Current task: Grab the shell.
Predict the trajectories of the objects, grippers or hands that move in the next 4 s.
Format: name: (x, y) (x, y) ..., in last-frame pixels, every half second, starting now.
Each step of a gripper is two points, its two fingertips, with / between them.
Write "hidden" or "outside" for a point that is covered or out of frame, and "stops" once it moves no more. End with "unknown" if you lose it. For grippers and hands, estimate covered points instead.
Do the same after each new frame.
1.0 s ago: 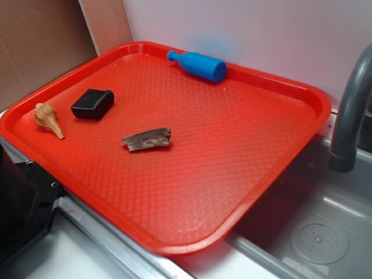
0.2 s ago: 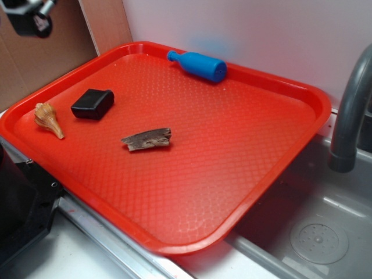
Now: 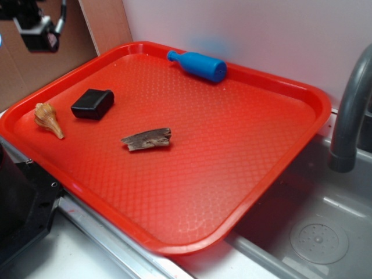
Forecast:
tan spiral seashell: (48, 119) (48, 119) (48, 119) (47, 124) (48, 128) (48, 129) (48, 129) (50, 129) (53, 127)
robot's right gripper: (1, 48)/(45, 49) (1, 57)/(47, 57) (9, 103)/(51, 97) (24, 116)/(63, 104) (37, 119)/(63, 111) (22, 101)/(63, 91) (16, 106)/(56, 95) (30, 122)/(70, 114) (47, 127)/(75, 123)

